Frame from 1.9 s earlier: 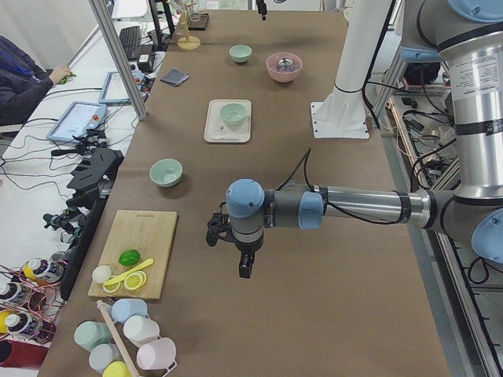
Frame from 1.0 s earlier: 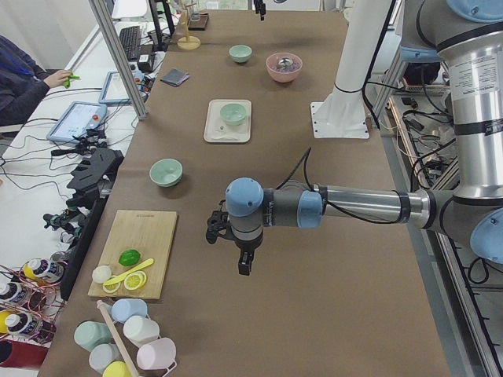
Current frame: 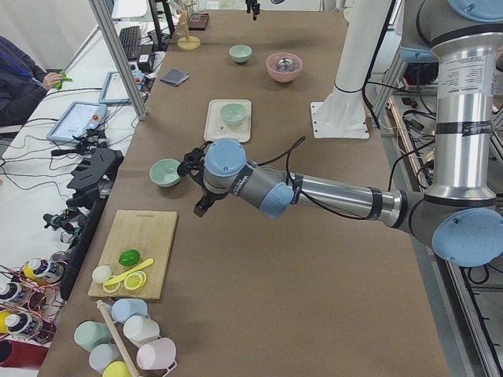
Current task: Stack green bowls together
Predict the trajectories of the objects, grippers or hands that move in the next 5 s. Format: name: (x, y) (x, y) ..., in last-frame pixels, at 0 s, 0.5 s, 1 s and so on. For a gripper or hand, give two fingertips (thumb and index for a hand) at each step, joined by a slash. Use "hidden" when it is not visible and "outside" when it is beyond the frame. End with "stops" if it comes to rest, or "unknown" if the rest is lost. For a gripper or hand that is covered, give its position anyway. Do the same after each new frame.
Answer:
green bowl: (166, 173) (166, 173) (166, 173) (166, 173) (166, 173) (166, 173) (179, 153) (194, 129) (208, 105) (221, 103) (226, 106)
person's hand: (60, 79)/(64, 76) (57, 79)/(60, 75) (54, 78)/(56, 73) (51, 78)/(53, 74) (52, 84)/(54, 83) (52, 84)/(55, 83) outside outside outside outside outside
robot's left gripper: (203, 210)/(220, 189) (193, 201)/(207, 180) (169, 192)/(178, 173) (160, 192)/(167, 176) (162, 195)/(169, 181) (166, 192)/(170, 183) (167, 180)/(167, 179) (178, 145)/(178, 144) (208, 119)/(209, 118) (221, 114)/(221, 113) (227, 118)/(227, 117)
robot's right gripper: (256, 23)/(250, 16) (245, 23)/(241, 17) (242, 28)/(240, 22) stops

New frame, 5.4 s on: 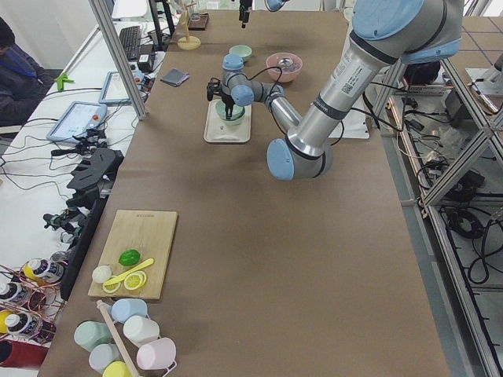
robot's left gripper: (228, 120)/(228, 119) (230, 120)/(230, 119) (232, 120)/(232, 119) (232, 120)/(232, 119) (231, 120)/(231, 119) (230, 122)/(231, 114) (220, 127)/(224, 112) (199, 157)/(210, 141) (176, 240)/(195, 220) (180, 281)/(199, 256) (182, 280)/(201, 255)
robot's right gripper: (244, 30)/(242, 23) (244, 30)/(242, 23) (244, 30)/(242, 23) (244, 30)/(242, 23) (244, 30)/(242, 23) (244, 30)/(242, 23) (243, 30)/(241, 23) (243, 30)/(240, 23) (236, 31)/(234, 24) (234, 40)/(233, 32) (240, 44)/(240, 37)

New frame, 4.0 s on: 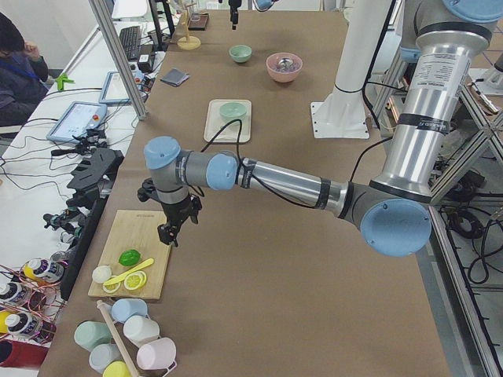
green bowl: (240, 53) (240, 53) (240, 53) (240, 53) (240, 53) (236, 52) (231, 51) (225, 50) (227, 62) (230, 76) (231, 86)
robot's left gripper: (176, 240)/(195, 220) (180, 281)/(199, 256) (182, 280)/(201, 255) (184, 279)/(203, 254) (186, 280)/(205, 255) (187, 281)/(206, 256) (187, 281)/(206, 256) (190, 284)/(209, 259) (200, 285)/(212, 257) (209, 281)/(213, 252) (211, 283)/(215, 253)
robot's right gripper: (236, 31)/(234, 24) (234, 40)/(233, 32) (240, 44)/(240, 37) (242, 49)/(242, 44) (243, 51)/(244, 47) (243, 51)/(243, 49) (241, 49)/(241, 48) (229, 45)/(229, 45) (226, 55)/(226, 55) (235, 71)/(235, 71) (235, 86)/(235, 86)

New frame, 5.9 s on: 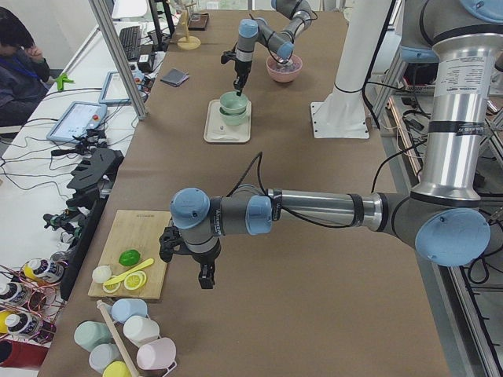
person's hand: (27, 52)/(24, 48) (27, 52)/(24, 48) (27, 52)/(24, 48) (27, 52)/(24, 48) (27, 52)/(24, 48) (27, 52)/(24, 48) (24, 50)/(21, 46) (19, 48)/(15, 42) (15, 46)/(10, 40) (12, 47)/(7, 40) (9, 48)/(4, 41)
robot's right gripper: (239, 97)/(239, 97) (238, 100)/(238, 99) (238, 101)/(238, 101) (238, 102)/(238, 101) (238, 102)/(238, 102) (237, 103)/(237, 103) (237, 103)/(237, 103) (235, 104)/(239, 99) (231, 96)/(236, 87) (227, 74)/(230, 65) (236, 43)/(236, 34)

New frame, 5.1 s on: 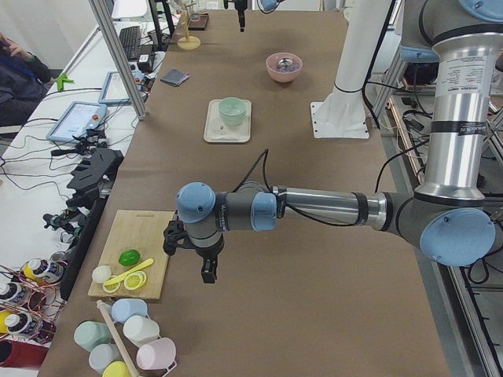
robot's right gripper: (242, 35)/(241, 27) (267, 19)/(265, 10) (270, 15)/(269, 6) (258, 12)/(258, 4) stops

